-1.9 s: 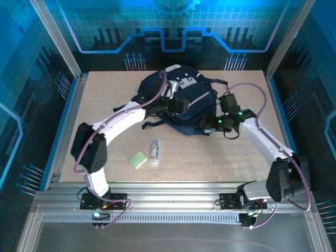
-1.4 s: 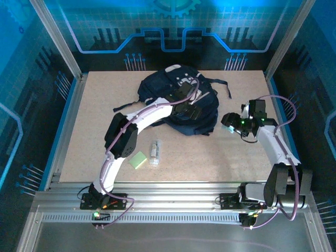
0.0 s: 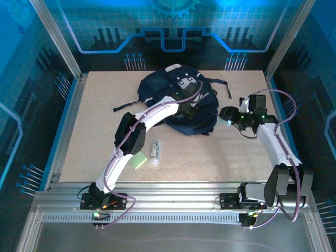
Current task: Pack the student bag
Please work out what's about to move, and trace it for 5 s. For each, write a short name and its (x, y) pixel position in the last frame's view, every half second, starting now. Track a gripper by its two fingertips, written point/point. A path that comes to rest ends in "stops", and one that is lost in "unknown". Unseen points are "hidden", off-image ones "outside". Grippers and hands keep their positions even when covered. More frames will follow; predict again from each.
light blue notepad: (226, 120) (212, 114) (204, 109) (197, 105) (192, 102) (192, 100) hidden hidden hidden hidden hidden
clear plastic case: (155, 153) (155, 153) (155, 153) (155, 153) (155, 153) (155, 153) (155, 153) (156, 152) (158, 151) (164, 143) (187, 123)
left gripper: (194, 114)/(192, 117) (189, 104)/(188, 106) (188, 100)/(186, 102) (187, 97)/(185, 99) (186, 95)/(185, 97) (190, 89)/(189, 93) (186, 80)/(186, 88) (160, 88)/(161, 95) (143, 93)/(145, 99) (140, 98)/(142, 104) (167, 103)/(167, 110)
right gripper: (220, 114)/(223, 119) (206, 109)/(209, 113) (202, 106)/(203, 110) (198, 103)/(198, 107) (195, 101)/(195, 106) (192, 102)/(192, 109) (176, 120)/(177, 127) (155, 150)/(159, 155) (153, 154)/(162, 154) (157, 147)/(167, 146) (180, 124)/(187, 126)

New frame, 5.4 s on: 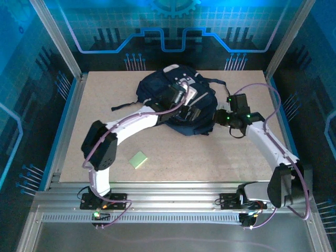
clear plastic case: (221, 114) (230, 120) (225, 118) (217, 108) (195, 103) (190, 99) (188, 98) (188, 98) hidden hidden hidden
left gripper: (199, 112)/(194, 120) (203, 116)/(198, 122) (195, 115)/(193, 118) (191, 101)/(189, 103) (189, 99)/(187, 101) (185, 97)/(184, 99) (185, 96)/(184, 99) (186, 96)/(185, 102) (168, 96)/(168, 103) (138, 94)/(140, 100) (133, 96)/(136, 101)
right gripper: (214, 115)/(217, 119) (222, 122)/(227, 124) (219, 120)/(223, 122) (213, 107)/(216, 110) (195, 100)/(197, 107) (189, 96)/(191, 101) (191, 96)/(192, 103) (192, 114)/(191, 121) (167, 143)/(170, 150) (136, 160)/(145, 160) (128, 168)/(141, 160)

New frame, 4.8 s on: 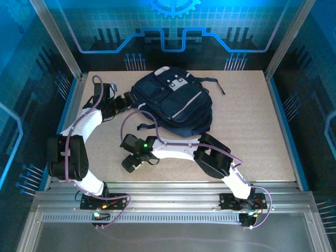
light green notepad: (138, 160) (138, 160) (138, 160) hidden hidden (229, 121) (228, 121) hidden hidden (183, 103) (183, 102)
left gripper: (133, 96)/(136, 102) (133, 95)/(136, 101) (137, 95)/(140, 101) (147, 89)/(149, 96) (181, 95)/(181, 103) (202, 107)/(197, 114) (197, 112)/(194, 118) (193, 109)/(191, 112) (183, 95)/(182, 97) (179, 93)/(178, 95) (180, 92)/(179, 94)
right gripper: (126, 169)/(141, 160) (130, 167)/(141, 160) (133, 166)/(140, 160) (151, 141)/(155, 143) (194, 120)/(197, 124) (218, 118)/(222, 122) (218, 118)/(222, 121) (211, 112)/(214, 115) (189, 101)/(191, 106) (185, 104)/(187, 108) (184, 101)/(186, 105)

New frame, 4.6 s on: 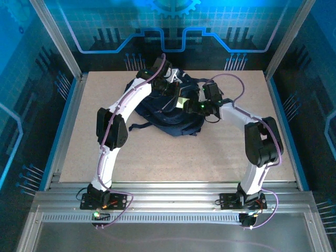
navy blue backpack: (167, 102) (168, 103) (171, 103) (173, 105) (175, 107) (178, 108) (177, 108) (174, 108) (175, 107) (176, 107) (178, 109)
light green notepad: (183, 103) (183, 102) (184, 99) (187, 100) (192, 105) (198, 108) (200, 109) hidden hidden hidden hidden
left gripper: (177, 92)/(176, 94) (181, 92)/(180, 94) (181, 87)/(180, 89) (183, 87)/(182, 89) (191, 92)/(190, 94) (194, 102)/(192, 105) (191, 103)/(190, 108) (176, 99)/(177, 106) (161, 108)/(163, 113) (160, 116)/(161, 120) (164, 119)/(165, 122)
right gripper: (184, 104)/(186, 108) (183, 100)/(185, 104) (182, 96)/(183, 100) (184, 96)/(186, 101) (193, 102)/(195, 106) (199, 104)/(200, 109) (198, 111)/(199, 118) (189, 123)/(190, 129) (170, 128)/(172, 134) (173, 127)/(175, 132) (174, 128)/(176, 134)

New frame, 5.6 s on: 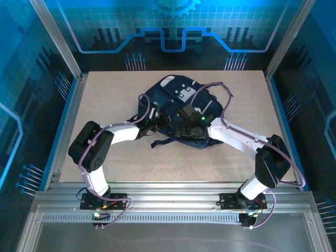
navy blue backpack: (182, 111) (182, 111) (182, 111) (182, 111) (181, 110) (180, 108) (179, 107) (179, 107) (178, 106) stops
left gripper: (169, 122)/(170, 124) (168, 121)/(169, 124) (168, 121)/(169, 123) (168, 120)/(169, 122) (167, 116)/(167, 119) (164, 111)/(165, 113) (163, 105)/(164, 108) (161, 97)/(162, 100) (156, 92)/(158, 96) (151, 98)/(153, 103) (151, 108)/(152, 112)
right gripper: (175, 130)/(176, 136) (172, 131)/(174, 135) (176, 134)/(178, 137) (181, 137)/(183, 140) (179, 136)/(181, 138) (181, 131)/(182, 134) (182, 128)/(183, 130) (176, 125)/(177, 127) (167, 121)/(169, 123) (158, 117)/(160, 119) (166, 122)/(167, 124)

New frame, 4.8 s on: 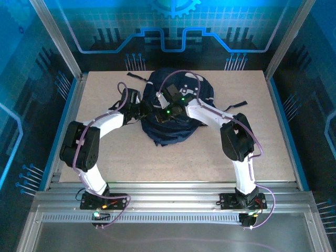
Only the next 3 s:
left gripper: (151, 107)/(152, 112) (151, 109)/(152, 111) (152, 108)/(152, 110) (152, 106)/(153, 109) (149, 101)/(151, 106) (134, 105)/(139, 109) (118, 114)/(125, 115)
right gripper: (158, 118)/(159, 120) (178, 128)/(180, 129) (195, 126)/(196, 127) (200, 116)/(202, 117) (204, 112)/(206, 117) (211, 115)/(216, 120) (217, 120)/(225, 121)

